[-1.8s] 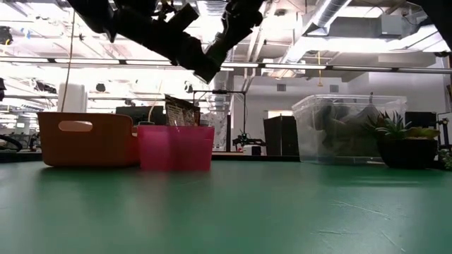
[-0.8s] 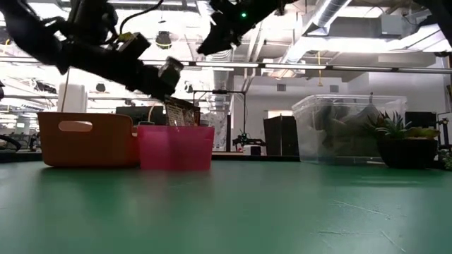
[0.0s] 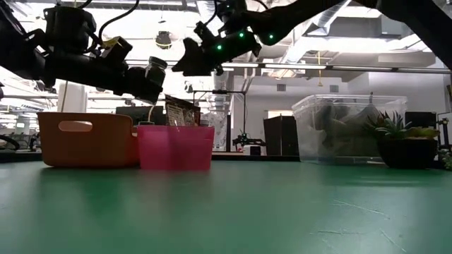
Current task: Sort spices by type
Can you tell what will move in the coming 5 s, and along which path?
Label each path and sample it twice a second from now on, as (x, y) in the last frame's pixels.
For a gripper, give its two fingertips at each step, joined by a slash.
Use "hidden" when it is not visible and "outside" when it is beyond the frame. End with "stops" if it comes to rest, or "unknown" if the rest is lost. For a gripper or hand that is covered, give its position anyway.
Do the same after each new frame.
small glass spice jar: (153, 80) (155, 72) (156, 72) (155, 76) (145, 95) (140, 117) (144, 129) (146, 138) stops
robot's left gripper: (154, 86)/(162, 88) (163, 76)/(170, 75) (164, 74)/(170, 73) (163, 77)/(170, 75) (143, 104)/(153, 104) (140, 125)/(150, 124) (146, 144)/(156, 144) (144, 138)/(158, 138) (148, 110)/(161, 112) (153, 68)/(161, 66) (166, 38)/(171, 28)
robot's right gripper: (171, 67)/(182, 71) (156, 50)/(166, 57) (156, 53)/(166, 59) (161, 56)/(171, 61) (197, 48)/(205, 53) (191, 42)/(199, 48) (191, 44)/(199, 50) (200, 42)/(207, 47) (234, 41)/(239, 46) (293, 73)/(296, 79) (353, 51)/(349, 65)

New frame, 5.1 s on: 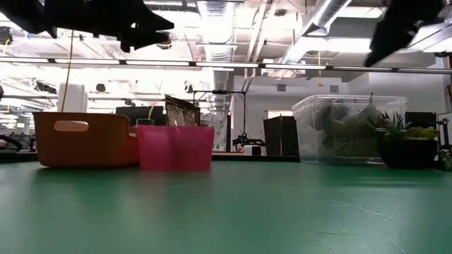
red spice tin: hidden hidden hidden hidden hidden hidden (434, 93) (331, 78) (284, 55) (254, 39) (257, 42)
robot's left gripper: (168, 35)/(173, 25) (169, 17)/(175, 3) (179, 33)/(185, 20) (180, 33)/(184, 20) (179, 34)/(181, 18) (178, 38)/(179, 23) (211, 46)/(206, 28) (228, 51)/(224, 42) (236, 14)/outside (239, 13)/outside (260, 19)/(271, 7)
robot's right gripper: (367, 51)/(362, 67) outside outside outside outside outside outside/(450, 106) (336, 90)/(325, 88) (284, 58)/(278, 61) (249, 41)/(250, 49) (255, 48)/(254, 56)

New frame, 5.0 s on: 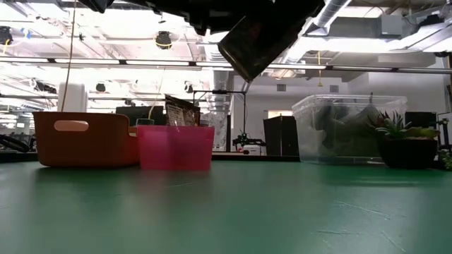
red spice tin: (257, 42) (257, 40) (257, 49) (246, 51) (216, 57) (172, 66) (129, 75) (131, 51) (131, 38) (131, 27) (134, 20)
robot's left gripper: (260, 19)/(271, 7) (264, 19)/(270, 10) (260, 29)/(267, 22) (257, 34)/(264, 29) (217, 25)/(220, 21) (160, 26)/(161, 20) (137, 58)/(138, 53) (136, 31)/(136, 24) (136, 21)/(133, 13) (136, 6)/outside (136, 7)/outside
robot's right gripper: (255, 48)/(254, 56) (258, 43)/(255, 51) (272, 51)/(266, 57) (301, 44)/(293, 50) (323, 34)/(316, 33) (333, 65)/(327, 58) (315, 44)/(312, 47) (188, 21)/(198, 29) (164, 37)/(176, 47) (155, 8)/(166, 23) outside/(160, 4)

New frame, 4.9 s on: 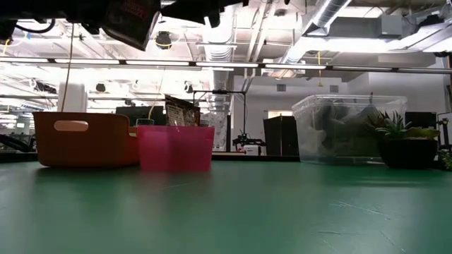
red spice tin: (131, 18) (147, 28) (149, 37) (138, 58) (128, 95) (124, 112) (118, 117) (108, 127) (104, 135) hidden hidden
robot's left gripper: (136, 6)/outside (138, 24)/(136, 17) (139, 27)/(137, 21) (129, 47)/(129, 44) (114, 90)/(116, 91) (113, 104)/(117, 103) (108, 101)/(111, 99) (102, 114)/(104, 113) (102, 119)/(104, 120) (102, 118)/(106, 119) (110, 89)/(116, 87)
robot's right gripper: outside/(160, 6) outside outside (198, 10)/(203, 25) (216, 27)/(219, 38) (206, 30)/(212, 42) (208, 28)/(212, 40) (206, 25)/(212, 38) (206, 24)/(211, 38) (206, 25)/(212, 38) (209, 31)/(214, 43)

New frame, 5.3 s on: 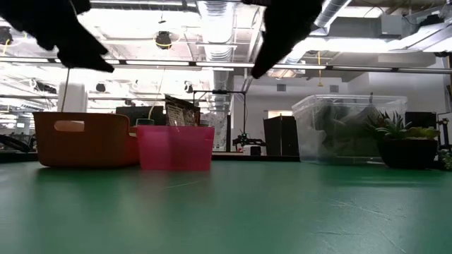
robot's left gripper: (114, 69)/(108, 54) (99, 54)/(80, 33) outside outside outside outside outside outside outside outside outside
robot's right gripper: (251, 74)/(251, 76) (252, 68)/(252, 65) (249, 76)/(250, 71) (253, 84)/(256, 79) (239, 60)/(243, 59) (236, 39)/(239, 43) (235, 33)/(237, 38) (234, 32)/(237, 38) (234, 30)/(236, 36) (250, 47)/(250, 49) (263, 65)/(261, 62)

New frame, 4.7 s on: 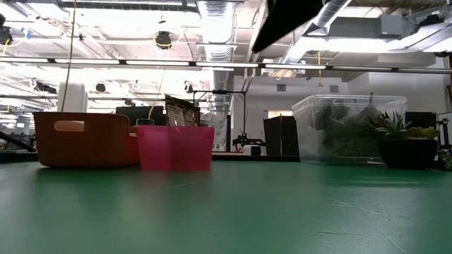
red spice tin: hidden hidden (107, 73) (106, 94) (103, 120) (101, 128) (112, 138) stops
robot's left gripper: outside (4, 60)/(11, 49) (101, 58)/(111, 49) (111, 86)/(117, 83) (107, 111)/(112, 112) (107, 113)/(112, 113) (107, 113)/(114, 114) (120, 46)/(114, 20) (46, 15)/outside outside outside
robot's right gripper: (254, 50)/(252, 51) (263, 73)/(262, 69) (283, 78)/(277, 73) (296, 77)/(295, 77) (292, 55)/(291, 58) (291, 53)/(290, 57) (291, 53)/(290, 57) (291, 54)/(290, 57) (274, 45)/(278, 51) (261, 54)/(265, 59) (278, 27)/(280, 38)

